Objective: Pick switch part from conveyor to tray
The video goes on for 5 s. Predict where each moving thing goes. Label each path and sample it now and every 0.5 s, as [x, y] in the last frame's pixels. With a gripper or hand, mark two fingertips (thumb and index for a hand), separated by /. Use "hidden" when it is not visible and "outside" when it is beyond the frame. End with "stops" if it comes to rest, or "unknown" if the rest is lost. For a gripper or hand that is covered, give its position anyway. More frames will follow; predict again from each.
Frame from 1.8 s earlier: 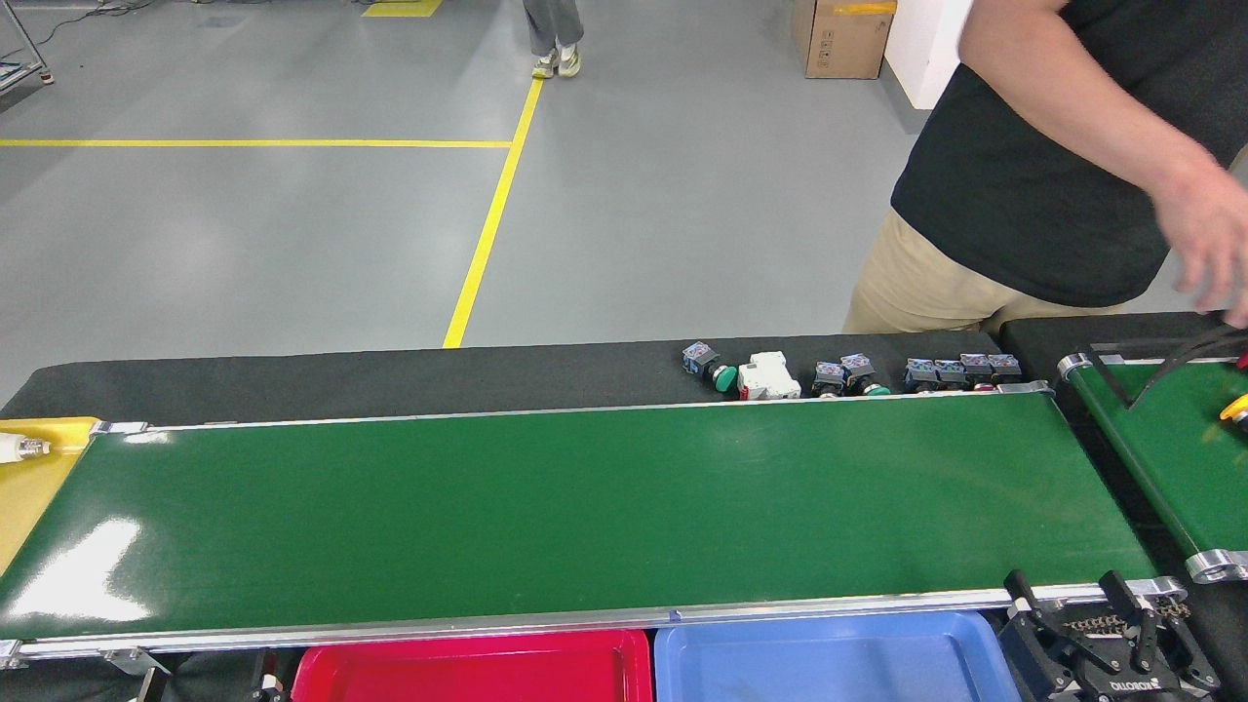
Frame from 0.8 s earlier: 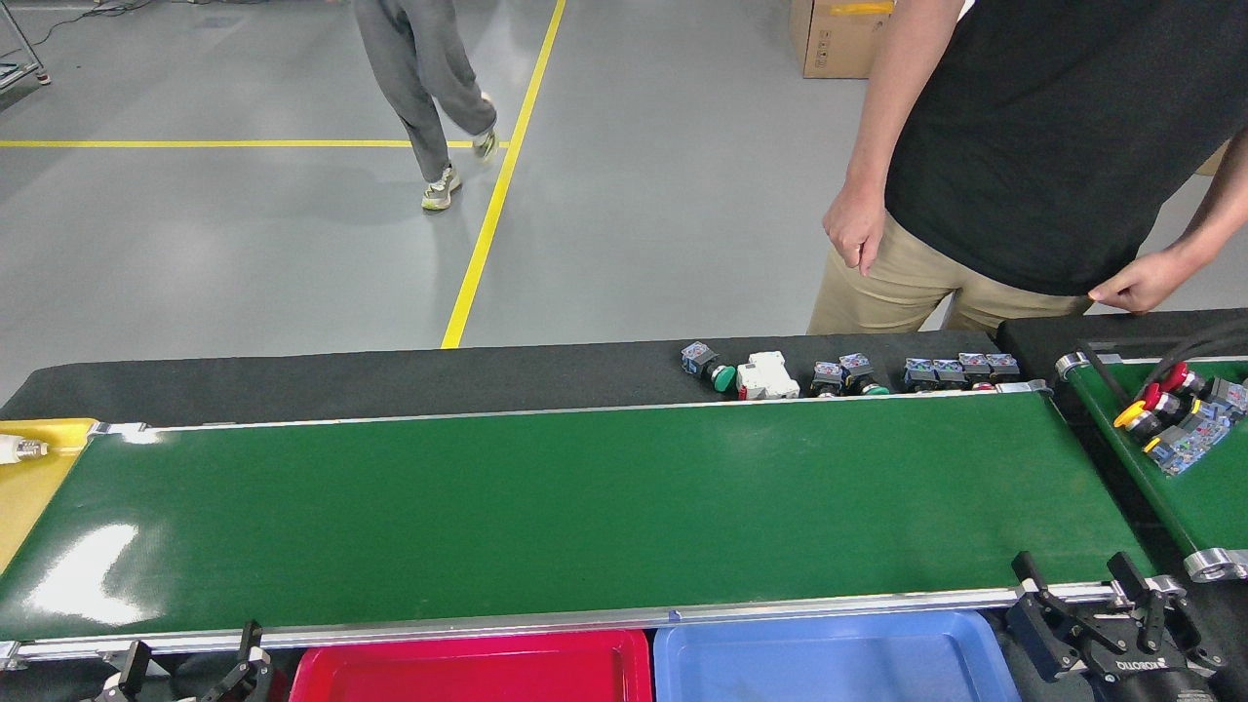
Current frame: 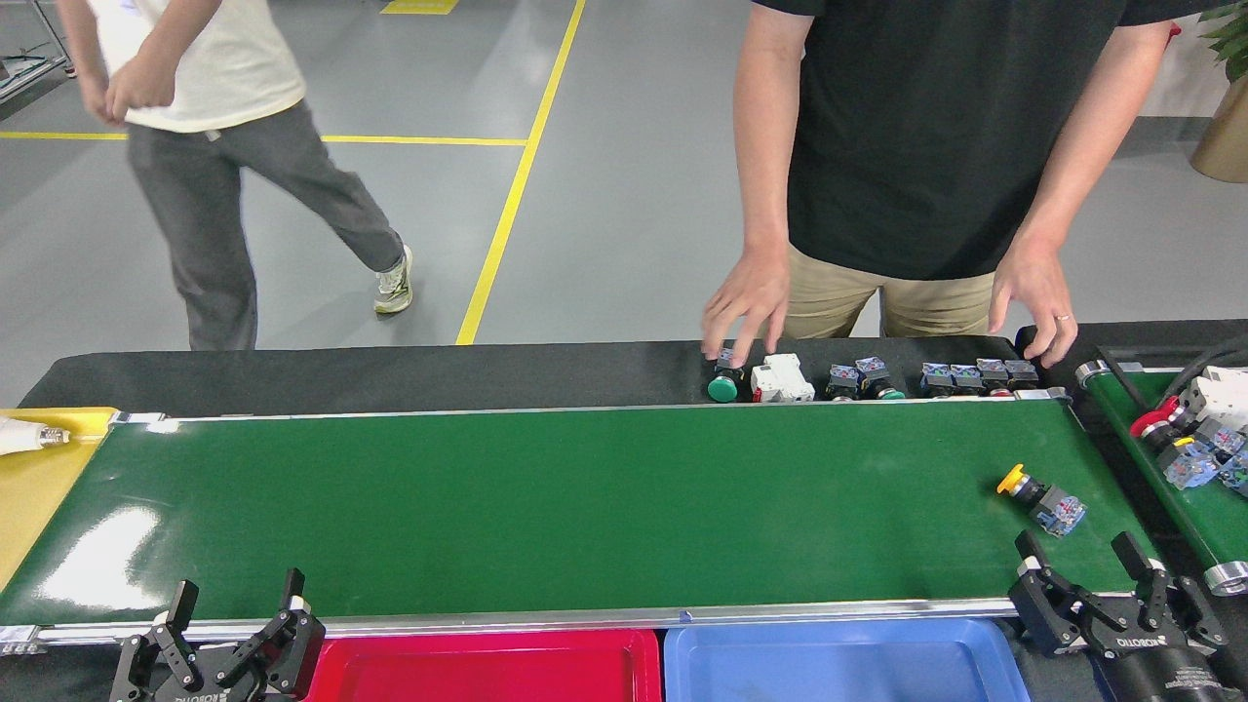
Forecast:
yellow push-button switch: [1041, 499] [1016, 509] [1002, 524] [963, 525] [924, 516] [809, 524] [660, 592] [533, 693] hidden [530, 698] [538, 698]
red push-button switch: [1174, 445] [1085, 487] [1069, 507] [1030, 507] [980, 498] [926, 491] [874, 488] [824, 486] [769, 484] [737, 485] [707, 486]
red push-button switch: [1213, 437] [1185, 465] [1148, 509] [1084, 520] [1035, 514] [981, 509] [928, 506] [876, 503] [820, 500] [790, 501] [754, 502]
white circuit breaker: [1221, 398] [1221, 430] [1227, 467] [1188, 490] [1122, 499] [1070, 492] [1020, 488] [968, 486] [913, 481] [883, 484] [851, 487]
green push-button switch: hidden hidden hidden hidden [1189, 501] [1128, 490] [1050, 480] [1001, 478] [946, 473] [918, 475] [888, 477]
red push-button switch: [936, 380] [948, 384] [965, 383] [966, 367] [1006, 342] hidden hidden [1209, 464] [1100, 492] [1060, 505] [1030, 511]
green push-button switch: [965, 380] [979, 387] [1001, 386] [1003, 365] [1034, 341] hidden hidden [1229, 417] [1196, 427] [1184, 459] [1123, 459]
red push-button switch: [995, 376] [1008, 380] [1033, 386] [1162, 306] [1171, 297] hidden hidden hidden [1234, 437] [1234, 468] [1181, 517]
red push-button switch: [1022, 376] [1043, 382] [1082, 367] [1143, 318] [1204, 293] hidden hidden hidden hidden hidden [1234, 476]
green push-button switch: [723, 374] [742, 377] [770, 381] [776, 382] [771, 381] [761, 379] [754, 378] [749, 378] [757, 380] [871, 362] hidden
white circuit breaker: [782, 380] [799, 383] [827, 389] [833, 390] [827, 389] [818, 387] [810, 385] [806, 384] [804, 382] [912, 357] hidden
red push-button switch: [842, 382] [860, 387] [888, 395] [893, 396] [888, 395] [878, 393] [870, 391] [864, 390] [853, 385] [954, 366] hidden
green push-button switch: [879, 380] [897, 385] [925, 393] [930, 394] [923, 393] [913, 390] [905, 387] [899, 386] [886, 381] [979, 362] hidden
green push-button switch: [1238, 474] [1229, 508] [1194, 583] [1154, 668] [1148, 691] [1136, 691] [1133, 690] [1129, 688] [1124, 683] [1129, 687] [1135, 691]
hand on the left: [772, 349]/[737, 365] [958, 359]/[969, 386] [1001, 366]/[983, 395] [1016, 343]/[980, 369] [1048, 321]/[1014, 348] [1156, 345]/[1153, 367] [1121, 355]/[1124, 370] [929, 318]/[910, 333] [840, 360]/[805, 390] [925, 332]/[899, 378] outside
hand on the right: [993, 328]/[1028, 357] [988, 359]/[1028, 388] [1052, 335]/[1076, 370] [1148, 288]/[1153, 330] [1195, 267]/[1192, 307] outside outside [1129, 306]/[1143, 316] [898, 345]/[925, 386] [945, 333]/[973, 377] outside
robot's left gripper: [195, 584]/[295, 574] [195, 580]/[295, 570] [219, 579]/[315, 583] [254, 617]/[345, 624] [249, 616]/[340, 623] [216, 614]/[311, 618] [216, 618]/[310, 622] [212, 619]/[307, 622] [171, 631]/[271, 629] [195, 641]/[292, 642] [214, 626]/[309, 629]
robot's right gripper: [1120, 540]/[1028, 539] [1103, 554]/[1009, 554] [1083, 603]/[992, 589] [1024, 557]/[940, 542] [941, 525]/[931, 523] [843, 522]/[842, 522] [591, 637]/outside [697, 623]/[616, 677] [912, 591]/[822, 591] [849, 531]/[767, 529] [768, 513]/[758, 513]

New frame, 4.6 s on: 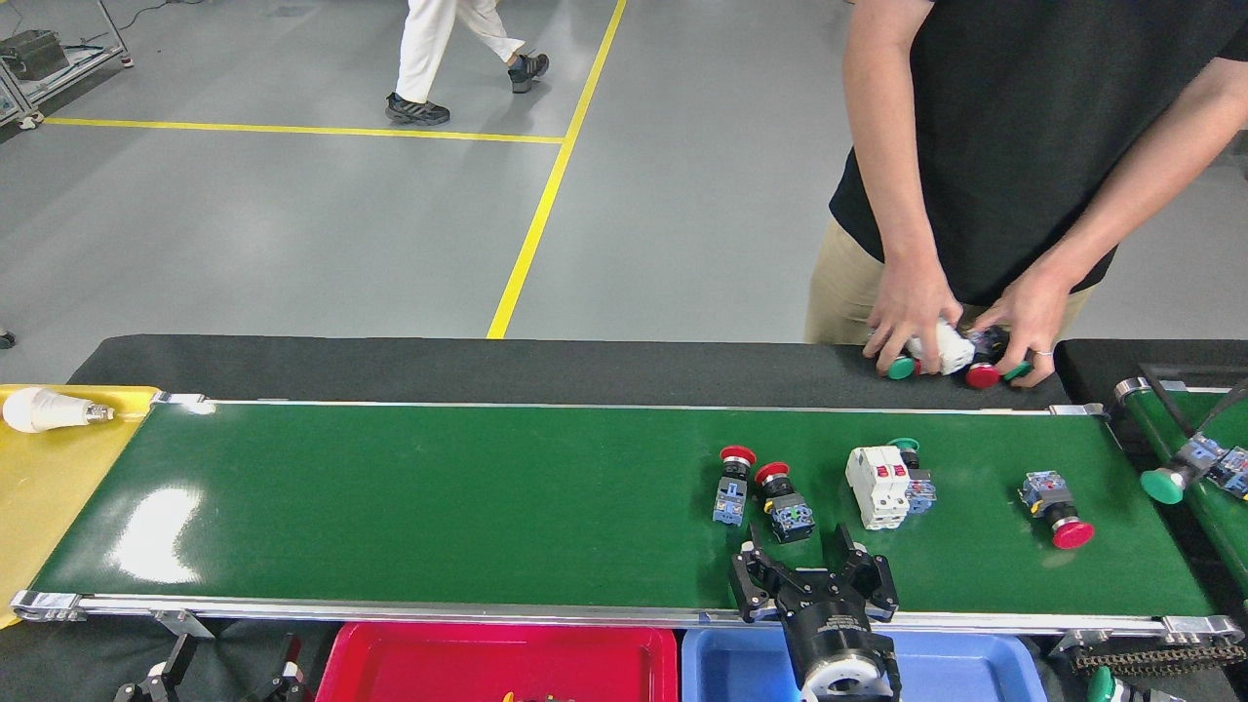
red push-button switch: [731, 486] [699, 486] [630, 474] [567, 474] [507, 476] [492, 480] [470, 634] hidden hidden hidden hidden
red push-button switch: [784, 501] [744, 503] [608, 605] [584, 673] [575, 681] [579, 681] [601, 679] [604, 680] [599, 679] [592, 679] [583, 681]
white circuit breaker: [877, 486] [843, 487] [792, 486] [732, 482] [670, 480] [631, 480] [620, 480] [574, 480] [525, 480] [472, 480] [422, 477]
green push-button switch: [913, 476] [880, 478] [828, 476] [767, 473] [705, 468] [668, 470] [657, 470] [613, 470] [566, 470] [517, 466] [474, 453]
red push-button switch: [1055, 507] [1022, 512] [970, 510] [907, 502] [843, 493] [805, 497] [794, 505] [745, 511] hidden hidden hidden
green push-button switch: [1182, 468] [1105, 456] [1057, 459] [997, 454] [933, 443] [898, 445] [893, 456] [851, 458] [803, 456] [752, 453] [702, 450]
red push-button switch: [1234, 478] [1164, 529] [1094, 535] [1027, 526] [958, 513] [919, 517] [911, 530] [864, 532] [813, 529] [760, 526] [707, 525]
red push-button switch: hidden [1234, 476] [1126, 495] [1050, 491] [982, 478] [945, 482] [938, 497] [893, 497] [843, 494] [791, 490] [740, 487]
green push-button switch: [905, 357] hidden hidden hidden [1138, 464] [1033, 472] [1030, 491] [987, 493] [936, 489] [882, 484] [829, 481]
white circuit breaker: [944, 349] hidden hidden hidden [1191, 414] [1169, 436] [1158, 480] [1114, 489] [1062, 485] [1009, 479] [955, 473]
red push-button switch: [985, 361] hidden hidden hidden [1234, 399] [1221, 426] [1229, 462] [1192, 469] [1132, 462] [1071, 454] [1018, 446]
green push-button switch: [1008, 357] hidden hidden hidden hidden [1232, 396] [1236, 419] [1227, 447] [1190, 472] [1144, 491] [1082, 491]
hand on the left: [955, 322]/[932, 371] outside [1084, 402]/[1113, 437] outside outside [903, 252]/[887, 263] [932, 253]/[917, 267] [896, 239]/[885, 249] [841, 244]/[832, 255] [792, 240]/[784, 252] [777, 172]/[766, 183]
hand on the right: [973, 328]/[1000, 371] outside outside outside [1148, 279]/[1158, 306] [1135, 304]/[1147, 312] [1154, 328]/[1172, 339] [1090, 300]/[1109, 315] [1050, 264]/[1066, 279] [1020, 222]/[1033, 235] outside
robot's left gripper: [196, 640]/[293, 641] [217, 629]/[312, 632] [250, 613]/[340, 621] [420, 497]/[488, 533] [460, 483]/[522, 515] [503, 482]/[506, 483] [435, 643]/outside [278, 650]/[363, 660] [342, 533]/[422, 550] [424, 492]/[493, 518] [437, 472]/[440, 473]
robot's right gripper: [832, 527]/[753, 526] [750, 516]/[748, 516] [638, 620]/[559, 680] [644, 617]/[563, 678] [871, 550]/[786, 556] [876, 536]/[793, 539] [828, 509]/[800, 508] [750, 515]/[749, 515] [611, 633]/outside [741, 603]/[670, 655] [985, 574]/[898, 572]

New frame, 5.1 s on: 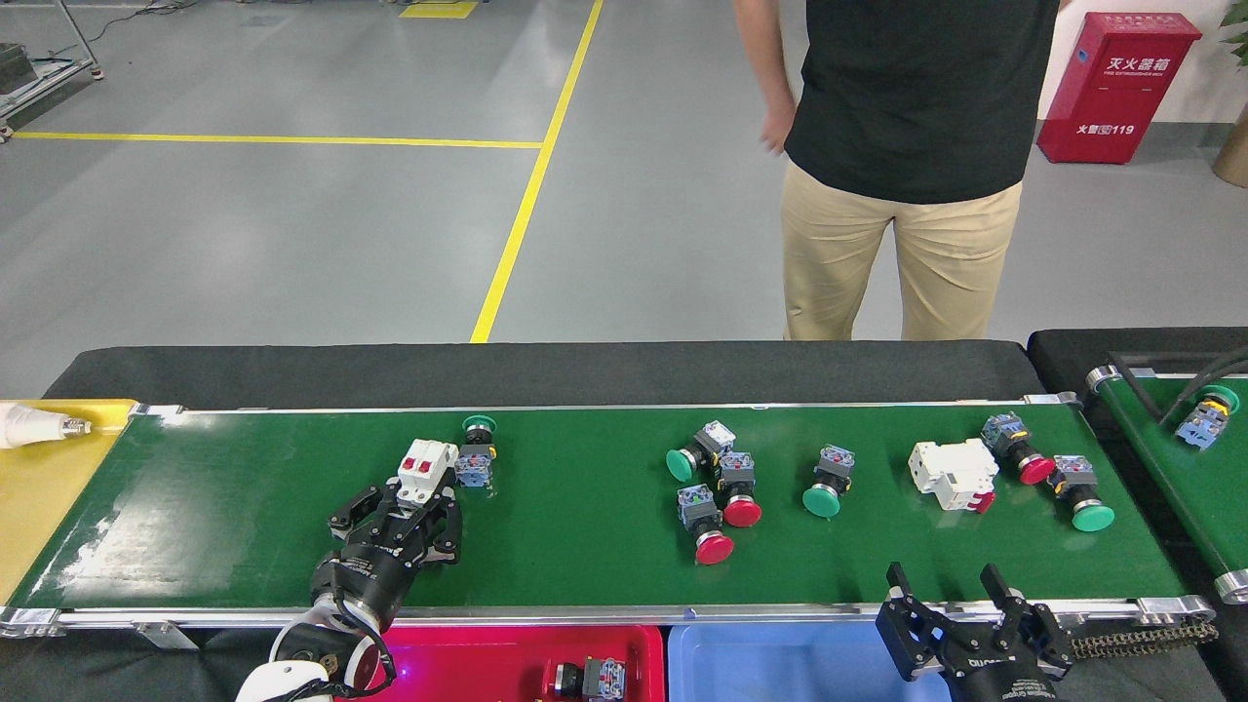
white circuit breaker: [423, 476] [653, 561] [674, 571] [612, 558] [666, 621] [742, 686] [748, 696] stops
green push-button switch: [476, 452] [478, 445] [444, 443] [402, 443] [346, 449] [303, 450] [268, 446] [223, 448] [175, 452] [136, 454] [93, 462]
green push-button switch: [700, 450] [678, 450] [643, 450] [599, 449] [544, 451] [502, 452] [465, 450] [419, 451] [370, 453] [330, 451] [289, 450]
red push-button switch: [704, 525] [674, 523] [635, 523] [589, 523] [531, 525] [486, 524] [444, 523] [394, 524] [349, 519] [327, 499] [325, 533]
red push-button switch: [737, 487] [713, 489] [674, 489] [630, 487] [572, 489] [527, 489] [488, 488] [440, 489] [395, 489] [367, 485] [365, 529]
green push-button switch: [827, 482] [803, 485] [765, 484] [768, 476] [820, 394] [750, 466] [590, 584] [519, 638] [513, 674] [528, 678] [538, 682]
white circuit breaker: [954, 474] [931, 483] [894, 484] [850, 480] [791, 479] [746, 476] [709, 477] [662, 477] [613, 476] [571, 476] [528, 478]
red push-button switch: [1016, 447] [999, 458] [962, 460] [920, 456] hidden [816, 449] [781, 451] [736, 452] [687, 451] [645, 450] [603, 452]
green push-button switch: [1080, 491] [1060, 504] [1021, 507] [977, 505] hidden [872, 498] [830, 500] [781, 500] [729, 498] [685, 497] [641, 498]
green push-button switch: [1207, 415] [1216, 456] [1086, 458] [1016, 460] [957, 456] [913, 453] [877, 455] [831, 455] [781, 453] [739, 452] [697, 453]
robot's left gripper: [437, 467]/[440, 468] [676, 557]/[682, 563] [683, 562]/[693, 571] [617, 553]/[627, 561] [705, 616]/[741, 654] [527, 556]/[607, 596] [186, 593]/[278, 587] [310, 547]/[383, 564] [325, 519]/[394, 535] [326, 488]/[395, 494] [351, 484]/[359, 485]
robot's right gripper: [986, 572]/[898, 570] [852, 507]/[770, 510] [790, 482]/[725, 482] [774, 461]/[773, 461] [821, 382]/[819, 382] [742, 456]/[741, 456] [569, 594]/[491, 657] [564, 603]/[487, 668] [539, 647]/outside [570, 649]/outside [568, 628]/outside

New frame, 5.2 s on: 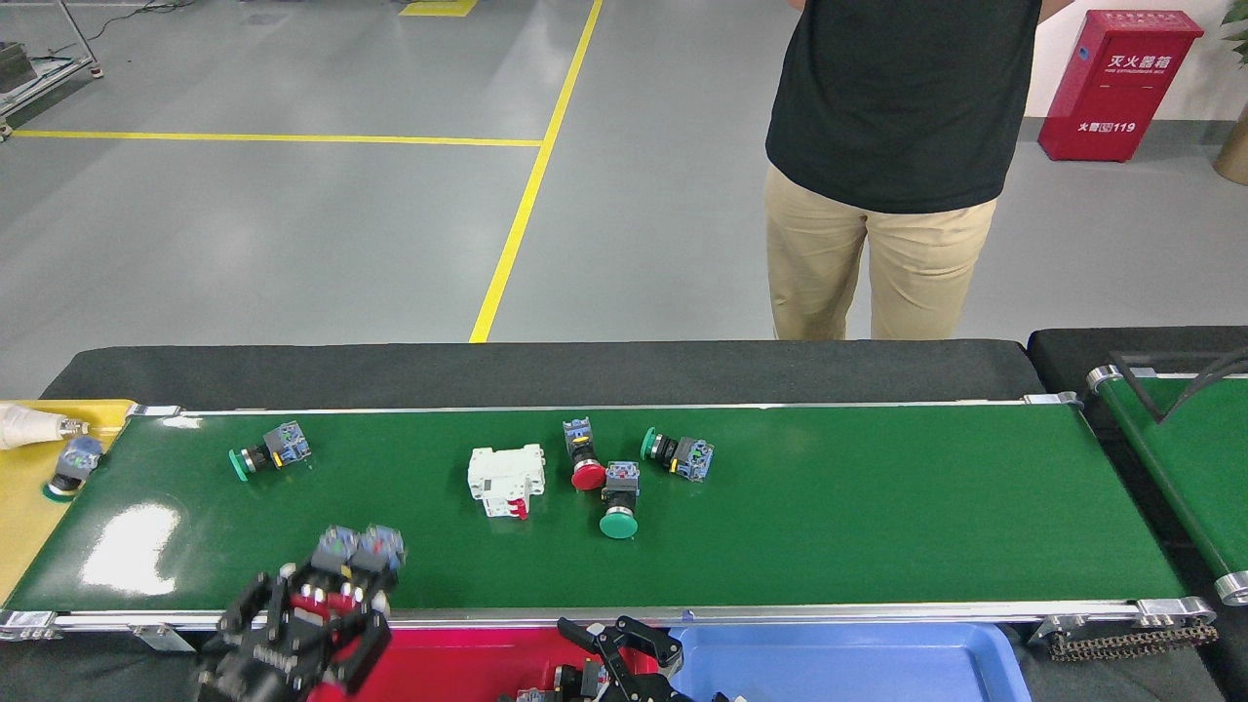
red push-button switch: [583, 681] [581, 682] [575, 684] [572, 684] [565, 684] [558, 684] stops
white circuit breaker: [739, 698] hidden [729, 700] [726, 700] [721, 698] [712, 696] [716, 696] hidden [712, 696] stops
green push-button switch: [269, 450] [220, 457] [166, 466] [120, 471] [71, 479] [11, 500] [6, 509] hidden [4, 517] stops
white circuit breaker: [507, 480] [457, 482] [405, 489] [358, 492] [314, 494] [287, 504] [523, 607] [761, 665] [820, 665] stops
red push-button switch: [583, 452] [535, 456] [483, 461] [438, 463] [390, 468] [335, 474] [291, 479] [237, 487] [200, 487] [157, 490] [115, 494]
green push-button switch: [620, 499] [570, 502] [518, 506] [470, 509] [419, 513] [362, 521] [316, 524] [261, 532] [223, 534] [177, 538] [133, 540]
green push-button switch: [677, 454] [629, 455] [579, 459] [533, 461] [486, 463] [431, 468] [387, 473] [335, 480] [300, 483] [257, 486] [215, 490]
robot's left gripper: [355, 557]/[376, 564] [288, 679]/outside [145, 688]/[243, 679] [272, 531]/[347, 544] [277, 499]/[349, 506] [283, 478]/[287, 478] [575, 618]/[602, 646] [699, 604]/[765, 688] [253, 563]/[340, 575] [113, 655]/[211, 646] [86, 567]/[177, 547]
robot's right gripper: [573, 625]/outside [822, 521]/[744, 546] [1103, 605]/[1012, 612] [1091, 612]/[996, 616] [976, 571]/[891, 589] [963, 572]/[880, 591] [977, 572]/[892, 586] [969, 574]/[884, 587] stops

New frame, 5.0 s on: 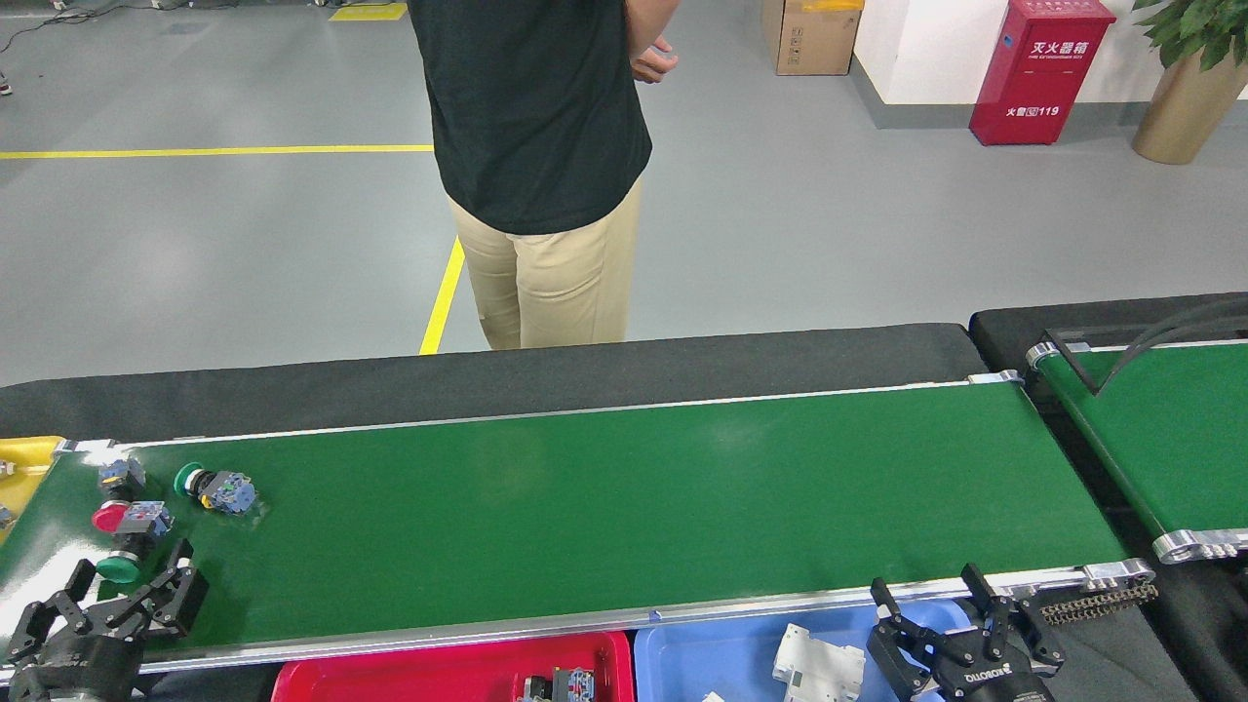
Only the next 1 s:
red push-button switch: [117, 493] [58, 499] [13, 511]
green push-button switch: [135, 540] [79, 542] [129, 561]
green push-button switch: [216, 489] [159, 495] [124, 497]
hand on the left: [669, 49]/[659, 76] [587, 93]/[572, 115] outside
robot's left gripper: [88, 566]/[179, 548] [77, 526]/[86, 523] [129, 546]/[139, 544]
robot's right gripper: [965, 574]/[881, 587] [955, 550]/[871, 562] [952, 549]/[868, 561]

